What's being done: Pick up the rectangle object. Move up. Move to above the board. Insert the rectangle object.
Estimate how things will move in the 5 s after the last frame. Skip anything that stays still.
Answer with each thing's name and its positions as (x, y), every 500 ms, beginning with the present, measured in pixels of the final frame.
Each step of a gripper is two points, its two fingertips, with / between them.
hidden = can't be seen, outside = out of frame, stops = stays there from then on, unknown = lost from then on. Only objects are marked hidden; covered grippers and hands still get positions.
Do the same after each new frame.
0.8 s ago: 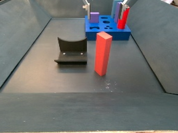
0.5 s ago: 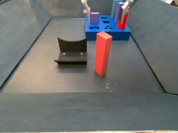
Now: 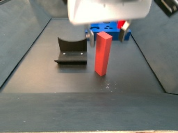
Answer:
red rectangular block: (103, 54) (103, 54) (101, 54) (100, 54) (98, 49) (100, 36) (106, 19) (105, 8) (104, 0) hidden hidden
gripper: (94, 46)/(119, 42) (90, 52)/(114, 47) (96, 50)/(107, 48) (94, 50)/(105, 48) (93, 44)/(104, 43) (94, 30)/(106, 29) (100, 9)/(113, 9) outside outside outside outside

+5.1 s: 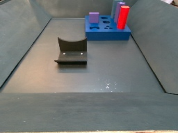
red rectangular block: hidden hidden hidden hidden (97, 1) (96, 2) (95, 3) (95, 4) (93, 5) (92, 7) (91, 10)
blue board with pegs: (107, 28) (107, 28) (107, 28) (107, 28) (107, 28) (107, 28) (107, 28) (107, 28) (106, 28) (104, 28) (102, 28)
gripper: outside outside outside outside outside outside outside outside outside (91, 1)/(91, 3) (91, 4)/(90, 6)

